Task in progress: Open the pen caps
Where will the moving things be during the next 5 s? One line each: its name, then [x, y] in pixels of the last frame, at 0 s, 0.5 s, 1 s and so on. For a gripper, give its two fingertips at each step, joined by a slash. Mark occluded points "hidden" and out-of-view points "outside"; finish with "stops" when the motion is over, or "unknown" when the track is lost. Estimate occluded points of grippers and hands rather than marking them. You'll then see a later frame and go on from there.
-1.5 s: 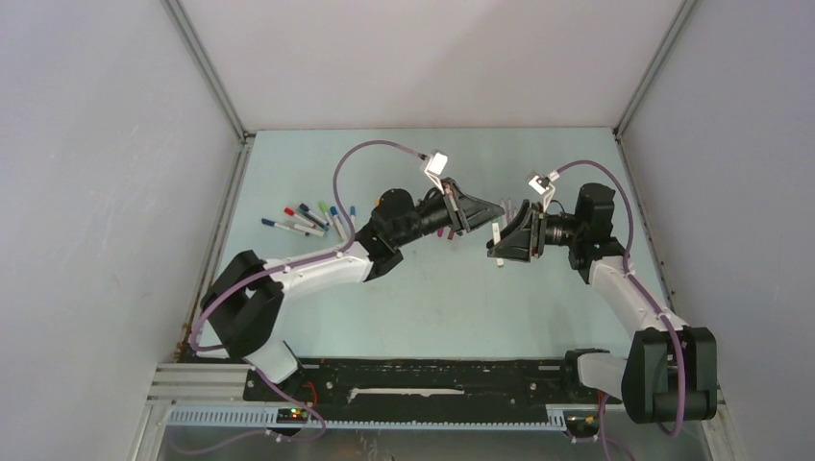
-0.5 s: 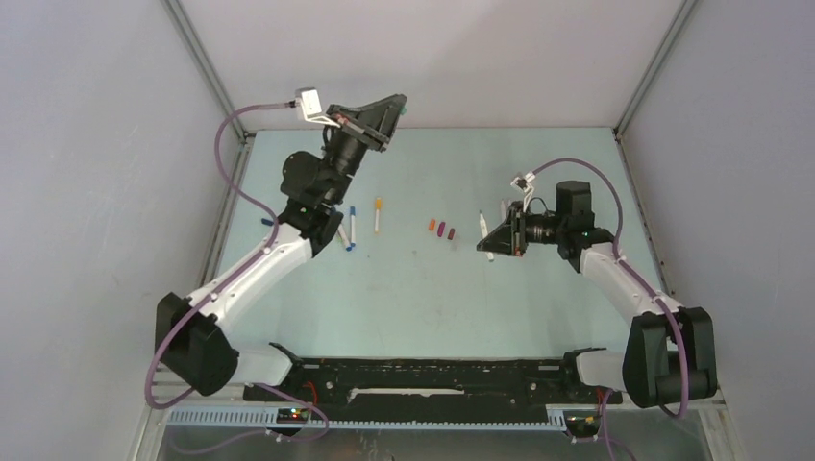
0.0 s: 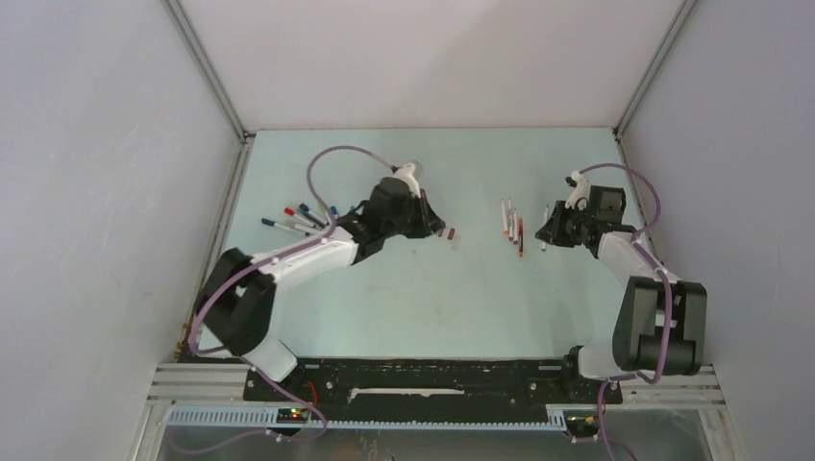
white pen with green tip: [545, 228] [540, 232] [536, 236] [533, 238] [531, 238] [530, 238] [530, 238] [530, 238] [530, 238] [530, 238] hidden
yellow pen cap: hidden hidden [378, 204] hidden hidden hidden hidden hidden hidden hidden [430, 199]
white pen with yellow tip: hidden hidden hidden hidden hidden [377, 219] [377, 219] [377, 219] [377, 219] [376, 231] [423, 223]
robot's left gripper: [443, 224]/[443, 224] [459, 239]/[460, 239] [462, 237]/[464, 238] [460, 236]/[468, 237] [448, 223]/[461, 226] [372, 202]/[405, 205] [366, 222]/[386, 222] [373, 211]/[385, 211] [376, 216]/[381, 216] [379, 224]/[379, 224] [422, 216]/[422, 216]
robot's right gripper: [539, 235]/[541, 235] [539, 240]/[541, 241] [535, 241]/[538, 242] [532, 239]/[538, 242] [533, 226]/[539, 225] [530, 228]/[535, 225] [529, 230]/[533, 227] [525, 232]/[529, 228] [525, 232]/[529, 228] [518, 240]/[523, 234] [505, 260]/[508, 243]

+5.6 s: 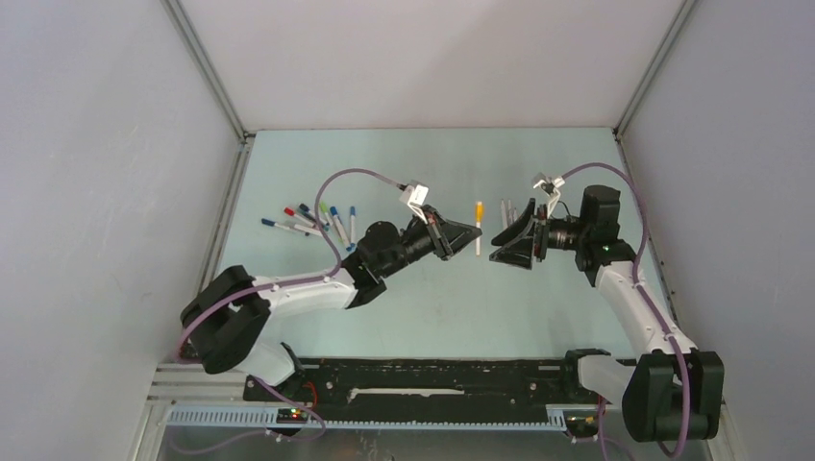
yellow pen cap: [479, 210] [484, 210] [489, 210] [491, 215] [491, 222] [489, 226] [458, 190] [410, 144] [418, 185] hidden hidden
white pen with yellow tip: [478, 233] [483, 234] [489, 234] [491, 238] [492, 243] [491, 245] [481, 248] [484, 249] [519, 233] [547, 230] [550, 234]
robot's left gripper: [480, 229]/[480, 229] [491, 226]/[491, 226] [492, 226]/[496, 228] [473, 206]/[489, 215] [491, 212]/[500, 218] [502, 218]/[502, 219] [482, 202]/[482, 202] [405, 111]/[405, 111] [440, 203]/[440, 203] [471, 229]/[471, 229] [479, 235]/[480, 235]
robot's right gripper: [490, 255]/[491, 241] [484, 250]/[486, 240] [483, 245]/[483, 245] [486, 256]/[486, 256] [485, 257]/[485, 256] [485, 257]/[485, 257] [475, 249]/[475, 249] [472, 261]/[472, 261] [527, 233]/[527, 233] [544, 239]/[544, 239] [544, 244]/[545, 245]

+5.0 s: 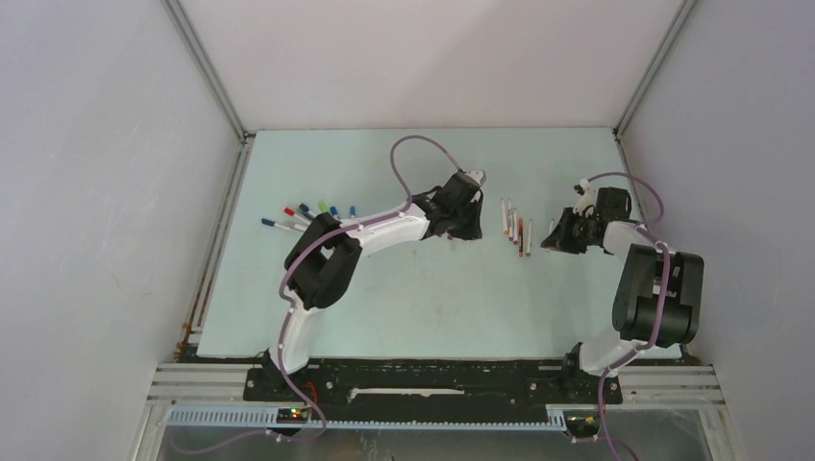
light blue pen cap: [353, 211] [353, 211] [353, 211] [353, 211] [353, 211] hidden hidden hidden hidden hidden [416, 210]
white pen with light blue tip: [353, 228] hidden hidden hidden [353, 228] [353, 228] [353, 228] [355, 229] [357, 230] [370, 232] [408, 235]
robot's left gripper: [479, 235]/[480, 235] [480, 240]/[481, 241] [477, 242]/[482, 243] [475, 241]/[483, 243] [438, 205]/[458, 209] [338, 219]/[374, 214] [341, 220]/[369, 217] [348, 225]/[361, 224] [355, 225]/[359, 225] [362, 227]/[362, 227] [403, 227]/[403, 227]
robot's right gripper: [544, 244]/[545, 245] [543, 246]/[545, 247] [541, 248]/[546, 249] [541, 245]/[548, 248] [536, 231]/[543, 228] [532, 233]/[539, 229] [532, 233]/[538, 229] [531, 234]/[537, 230] [530, 235]/[536, 230] [517, 242]/[522, 236] [498, 259]/[500, 248]

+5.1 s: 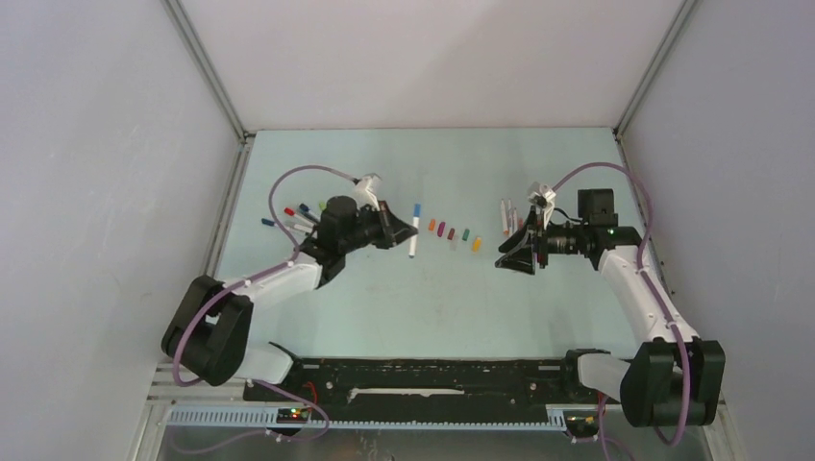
light blue pen cap: [416, 210] [463, 203] [485, 205] [488, 205] [489, 208] [487, 215] [486, 217] [469, 196] [405, 135] [387, 183] [395, 262]
white pen with light blue tip: [414, 236] [462, 232] [487, 234] [489, 234] [491, 237] [490, 242] [489, 242] [485, 242] [475, 255] [480, 261] [480, 292]
robot's left gripper: [416, 229]/[416, 229] [470, 228]/[470, 228] [488, 227]/[488, 227] [492, 226]/[492, 226] [468, 210]/[482, 214] [478, 209]/[490, 212] [493, 209]/[494, 209] [485, 200]/[485, 200] [394, 102]/[394, 102] [390, 176]/[390, 176] [397, 259]/[397, 259]
robot's right gripper: [496, 261]/[498, 249] [490, 253]/[492, 242] [483, 249]/[485, 241] [481, 245]/[481, 244] [482, 251]/[482, 250] [482, 256]/[481, 255] [480, 257]/[480, 256] [478, 252]/[478, 251] [468, 273]/[468, 272] [485, 268]/[486, 267] [492, 304]/[492, 303]

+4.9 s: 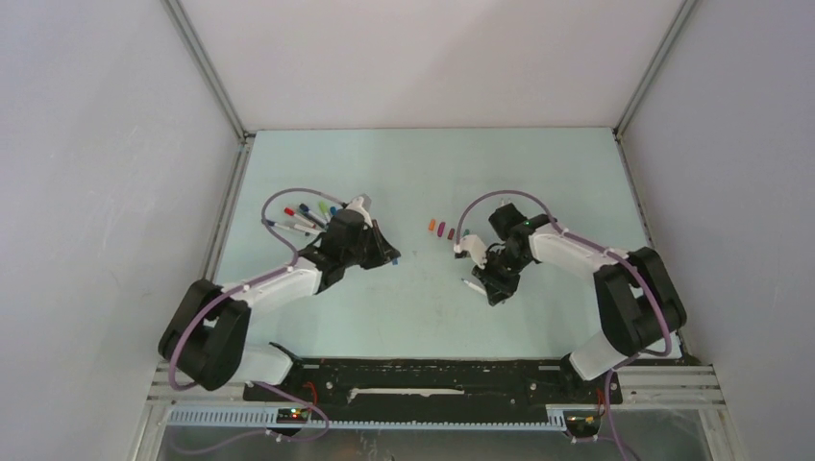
white pen with light blue tip: [481, 290] [475, 301] stops
blue marker cap: [334, 211] [334, 211] [334, 211] hidden hidden hidden hidden hidden hidden hidden [350, 183]
thick white marker with blue tip: hidden [341, 232] [341, 232] hidden [341, 232] [341, 232] [342, 232] [344, 232] [347, 229] [351, 220] [356, 212]
robot's left gripper: [398, 254]/[398, 254] [394, 266]/[397, 265] [393, 265]/[399, 263] [369, 236]/[388, 231] [319, 245]/[349, 230] [333, 222]/[351, 213] [338, 225]/[350, 221] [339, 230]/[349, 227] [342, 231]/[351, 228] [345, 229]/[348, 228] [353, 211]/[356, 210]
robot's right gripper: [491, 301]/[492, 299] [487, 310]/[487, 307] [485, 312]/[487, 306] [482, 314]/[485, 303] [486, 288]/[490, 276] stops

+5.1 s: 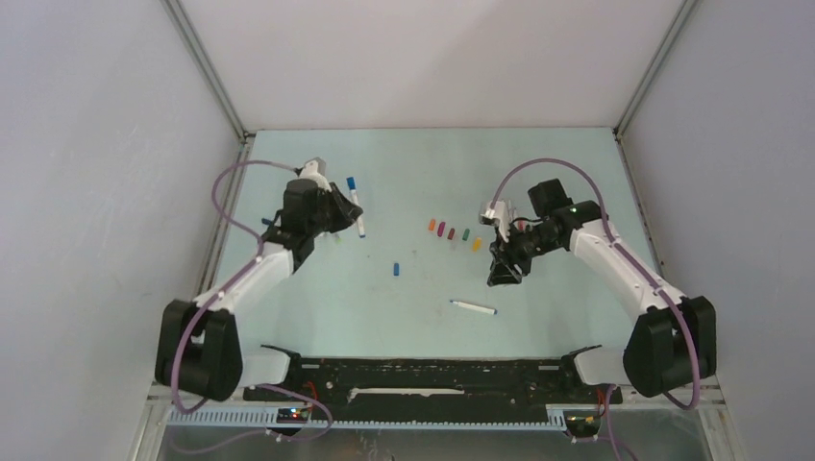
blue marker cap: [350, 183] [420, 186] [460, 189] [489, 192] [494, 194] [495, 199] [494, 201] [495, 201] [492, 199] [423, 139] [381, 166]
thick white marker with blue tip: [357, 210] [424, 220] [462, 223] [491, 225] [495, 228] [496, 232] [496, 234] [496, 234] [492, 232] [479, 247] [481, 256]
robot's left gripper: [358, 211]/[360, 210] [429, 220]/[431, 221] [476, 221]/[478, 222] [492, 225]/[494, 226] [491, 222]/[499, 226] [444, 186]/[465, 197] [479, 199]/[496, 205] [498, 199]/[505, 202] [498, 196]/[498, 196] [382, 51]/[382, 51] [390, 179]/[391, 178]
robot's right gripper: [488, 282]/[490, 270] [493, 264]/[494, 253] [491, 255]/[490, 243] [487, 253]/[485, 244] [485, 248]/[485, 247] [488, 254]/[487, 253] [488, 257]/[487, 255] [488, 257]/[487, 255] [485, 257]/[485, 255] [469, 274]/[469, 272] [492, 280]/[493, 277]

